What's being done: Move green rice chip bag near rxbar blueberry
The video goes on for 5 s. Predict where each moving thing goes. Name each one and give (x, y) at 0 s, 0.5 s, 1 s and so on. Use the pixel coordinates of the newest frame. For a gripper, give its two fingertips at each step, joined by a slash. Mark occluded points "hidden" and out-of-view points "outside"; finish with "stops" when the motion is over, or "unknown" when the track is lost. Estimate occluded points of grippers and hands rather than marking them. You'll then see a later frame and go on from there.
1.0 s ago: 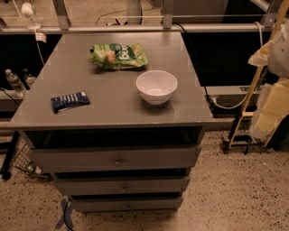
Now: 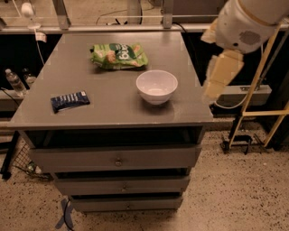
green rice chip bag: (119, 56) (119, 56) (119, 56) (119, 56) (119, 56) (119, 56) (119, 56) (119, 57) (118, 57) (115, 55) (105, 53)
robot gripper: (208, 101)/(203, 39) (183, 90)/(181, 31) (158, 79)/(157, 23) (135, 69)/(134, 19) (116, 67)/(116, 20) (102, 67)/(102, 23) (95, 69)/(95, 27) (94, 71)/(94, 35) (96, 68)/(95, 45) (94, 62)/(93, 49) (89, 55)/(88, 45)

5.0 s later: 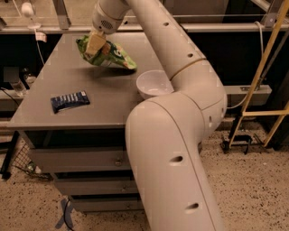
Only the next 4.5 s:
green rice chip bag: (105, 53) (92, 51) (81, 53) (78, 64) (76, 74) (75, 73) (73, 72) (72, 75) (72, 79) (72, 79)
robot gripper: (89, 55)/(88, 45) (78, 54)/(78, 43) (69, 59)/(69, 47) (67, 70)/(66, 57) (66, 80)/(65, 66) (65, 79)/(63, 66) (62, 78)/(61, 65) (68, 83)/(59, 54) (74, 87)/(57, 44) (92, 84)/(79, 41)

